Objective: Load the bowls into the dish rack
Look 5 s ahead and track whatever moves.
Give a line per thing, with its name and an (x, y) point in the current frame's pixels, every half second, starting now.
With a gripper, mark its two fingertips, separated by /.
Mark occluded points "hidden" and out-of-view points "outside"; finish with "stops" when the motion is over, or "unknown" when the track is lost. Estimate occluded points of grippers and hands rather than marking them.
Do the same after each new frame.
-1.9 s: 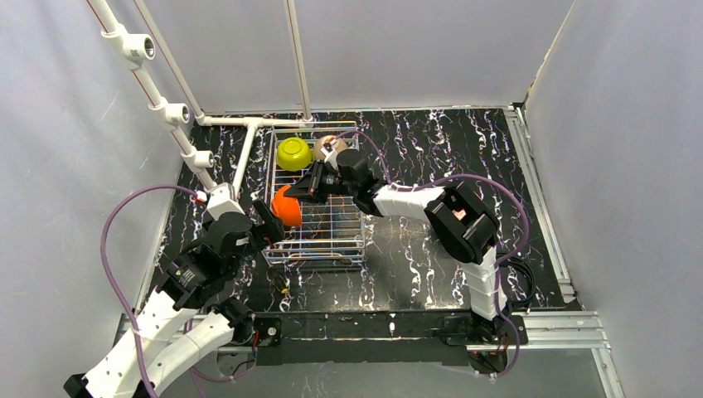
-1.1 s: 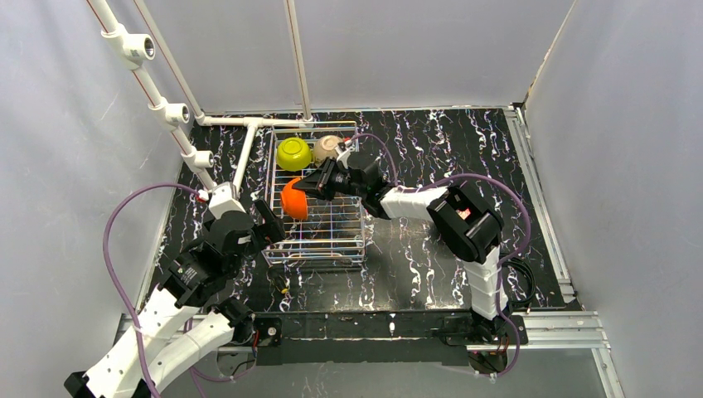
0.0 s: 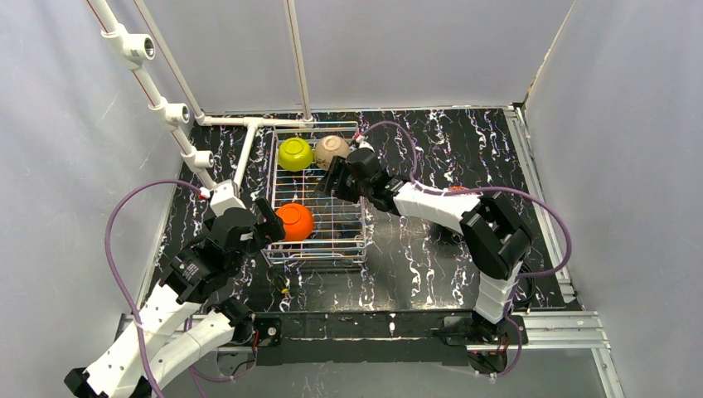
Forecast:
orange bowl: (293, 222) (293, 222) (293, 219) (292, 205) (292, 192) (294, 186) stops
blue zigzag bowl with red interior: (461, 206) (461, 206) (461, 206) (461, 206) (461, 206) (461, 206) (461, 206) (461, 206) (460, 199) (458, 191) (429, 178)
robot's left gripper: (251, 232)/(282, 220) (236, 234)/(267, 219) (227, 233)/(257, 217) (233, 231)/(264, 217) (235, 231)/(266, 218) (239, 228)/(270, 216) (255, 222)/(286, 215) (268, 216)/(300, 211) (275, 214)/(306, 211) (270, 216)/(302, 212) (256, 219)/(288, 211)
robot's right gripper: (315, 187)/(332, 193) (290, 212)/(319, 200) (285, 223)/(312, 211) (286, 205)/(308, 197) (287, 184)/(309, 179) (295, 176)/(323, 171) (411, 176)/(444, 179) (430, 210)/(453, 210) (435, 209)/(449, 208) (443, 200)/(443, 200) (420, 169)/(420, 169)

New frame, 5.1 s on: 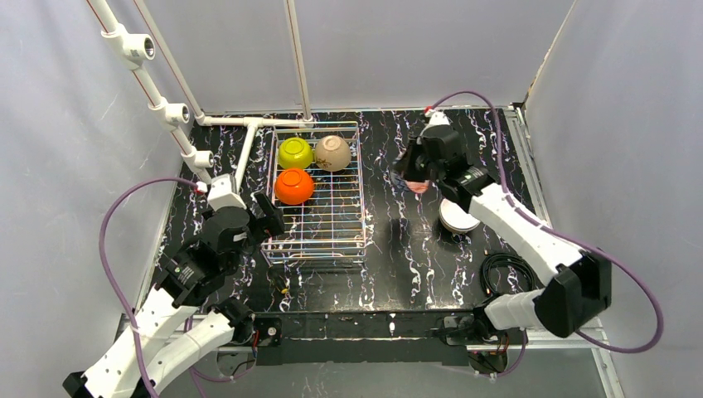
blue zigzag bowl with red interior: (414, 173) (326, 179) (307, 205) (305, 209) (311, 210) (313, 209) (312, 209) (311, 209) (311, 213) (314, 214) (318, 214)
robot's right gripper: (395, 166)/(395, 166) (323, 171)/(323, 171) (304, 192)/(304, 193) (305, 196)/(306, 196) (313, 196)/(314, 197) (317, 197)/(317, 197) (315, 197)/(315, 197) (316, 196)/(317, 199) (324, 202)/(326, 206) (329, 199)/(340, 208) (334, 195)/(351, 205)

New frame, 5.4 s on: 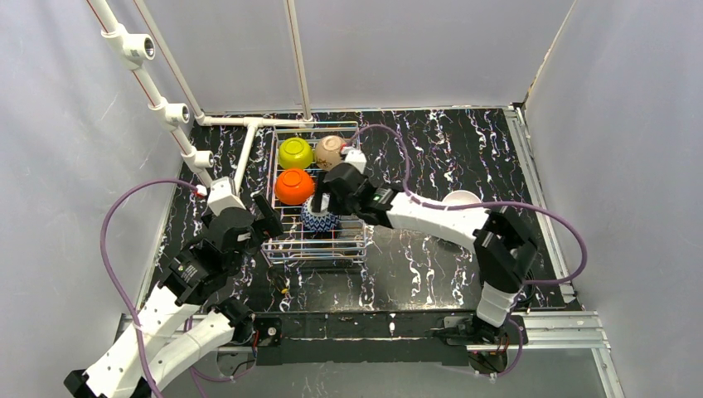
blue zigzag bowl with red interior: (321, 214) (325, 206) (330, 196) (334, 189) stops
white bowl: (459, 211) (459, 211) (459, 211) (459, 211) (459, 211) (459, 211) (459, 211) (459, 211) (459, 210) (456, 209) (452, 199)
robot's right gripper: (314, 201)/(344, 204) (306, 211)/(336, 204) (323, 201)/(350, 197) (325, 191)/(349, 188) (322, 186)/(351, 184) (357, 152)/(390, 154) (424, 194)/(453, 202) (433, 207)/(450, 213) (436, 208)/(444, 210) (438, 202)/(439, 202) (444, 189)/(446, 190)

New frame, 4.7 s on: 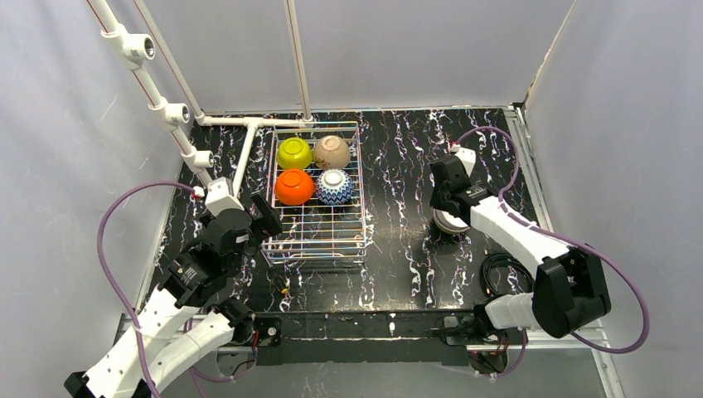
white bowl: (455, 208) (449, 190) (372, 188) (311, 196) (288, 212) (283, 217) (284, 219) (287, 218) (289, 214) (290, 209) (291, 209)
robot's left gripper: (247, 223)/(278, 210) (245, 223)/(276, 211) (238, 227)/(269, 212) (224, 232)/(253, 214) stops
robot's right gripper: (440, 199)/(441, 199) (434, 178)/(435, 179) (362, 168)/(363, 168) (300, 188)/(300, 188) (282, 198)/(283, 199) (281, 202)/(282, 203) (287, 203)/(287, 205) (292, 201)/(295, 207) (302, 202)/(310, 214) (304, 203)/(312, 215) (298, 199)/(312, 205)

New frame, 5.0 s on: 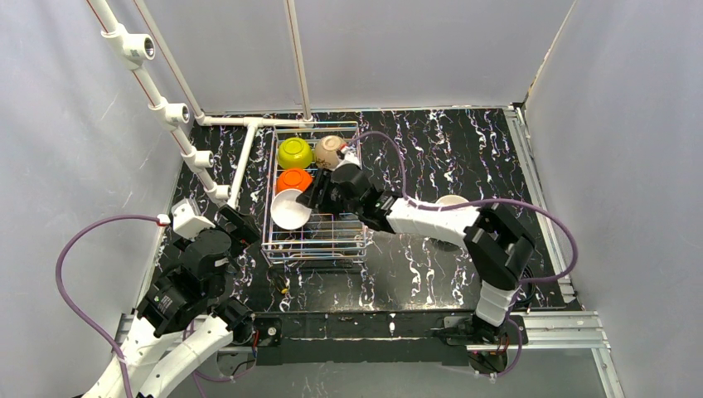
white bowl: (291, 209) (290, 210) (290, 210) (290, 211) (290, 213) (290, 212) (290, 210) (288, 209) (285, 211) (282, 218) (282, 223)
robot's right gripper: (298, 197)/(313, 202) (301, 210)/(312, 198) (283, 223)/(292, 208) (278, 226)/(288, 212) (273, 230)/(286, 214) (270, 229)/(283, 211) (274, 233)/(281, 221) (273, 221)/(274, 220) (276, 212)/(276, 212) (266, 209)/(266, 209) (277, 212)/(277, 213)

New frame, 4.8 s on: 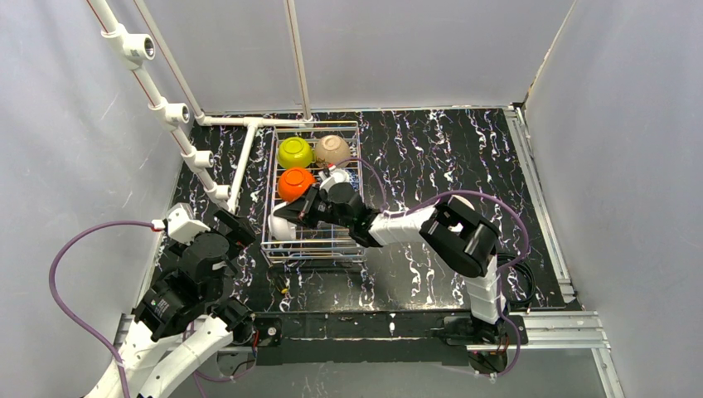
white bowl: (281, 222) (283, 225) (290, 225) (292, 232) stops
beige bowl with cream interior: (454, 214) (454, 214) (454, 214) (454, 214) (454, 214) (454, 214) (454, 214) (454, 214) (454, 213) (442, 203) (375, 171)
robot's left gripper: (220, 237)/(247, 218) (221, 237)/(249, 218) (222, 237)/(250, 218) (222, 237)/(250, 218) (222, 237)/(250, 218) (223, 236)/(251, 217) (227, 232)/(255, 213) (232, 224)/(260, 207) stops
robot's right gripper: (275, 213)/(275, 213) (282, 213)/(283, 214) (292, 211)/(296, 218) (307, 216)/(319, 227) (298, 206)/(315, 213) (357, 161)/(383, 164) (431, 199)/(457, 206) (433, 199)/(443, 203) (435, 200)/(440, 201) (430, 192)/(430, 192) (374, 163)/(375, 163)

